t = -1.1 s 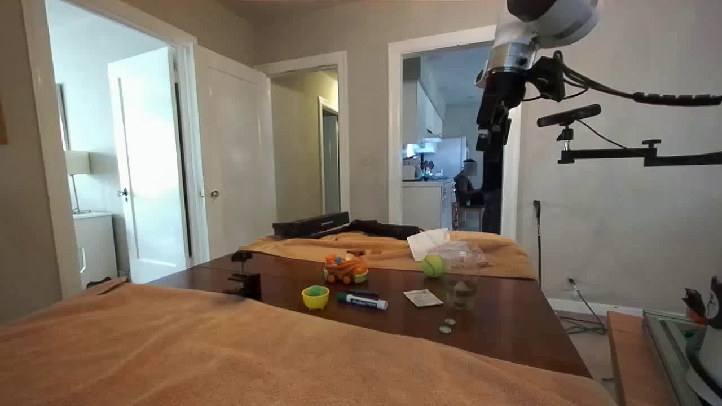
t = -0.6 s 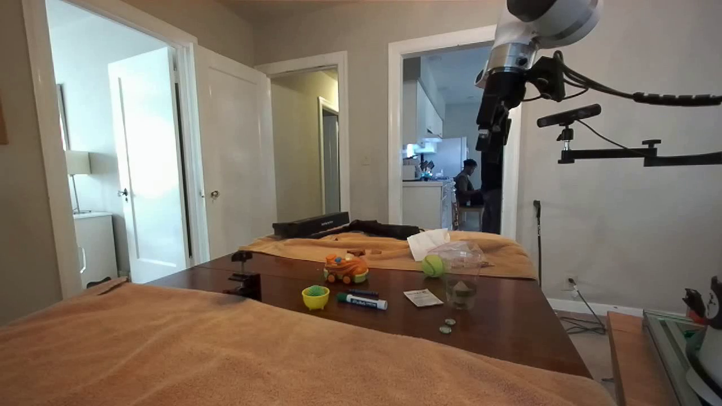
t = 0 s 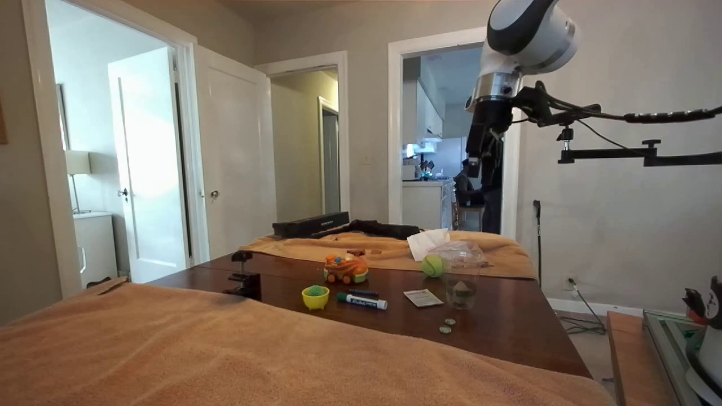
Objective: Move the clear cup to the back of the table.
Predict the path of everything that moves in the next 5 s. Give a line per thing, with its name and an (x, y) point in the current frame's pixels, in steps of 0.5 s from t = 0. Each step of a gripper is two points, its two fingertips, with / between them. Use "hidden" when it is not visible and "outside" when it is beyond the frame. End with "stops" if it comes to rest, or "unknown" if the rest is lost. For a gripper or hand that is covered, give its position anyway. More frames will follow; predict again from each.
clear plastic cup: (461, 281) (461, 281) (461, 281) (461, 281) (461, 280) (460, 271) (452, 259) (411, 233) (370, 208) (343, 213) (337, 233)
gripper: (486, 184)/(473, 178) (479, 213)/(466, 212) (480, 236)/(467, 240) (475, 254)/(467, 257) (469, 261)/(467, 261) (466, 261)/(466, 261) (462, 238)/(462, 237) (420, 196)/(419, 195) (382, 188)/(380, 187) (360, 203)/(359, 202) (354, 221)/(352, 220)

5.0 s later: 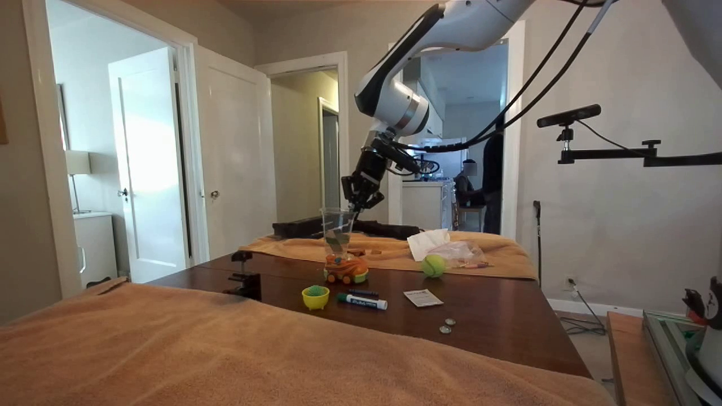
clear plastic cup: (337, 233) (339, 257) (341, 268) (338, 268) stops
gripper: (354, 221)/(352, 220) (355, 242)/(353, 242) (357, 255)/(356, 254) (352, 254)/(351, 253) (347, 250)/(346, 250) (347, 253)/(345, 253) (348, 255)/(346, 254) (351, 255)/(343, 254) (362, 249)/(339, 245) (392, 222)/(367, 215) (453, 214)/(442, 209)

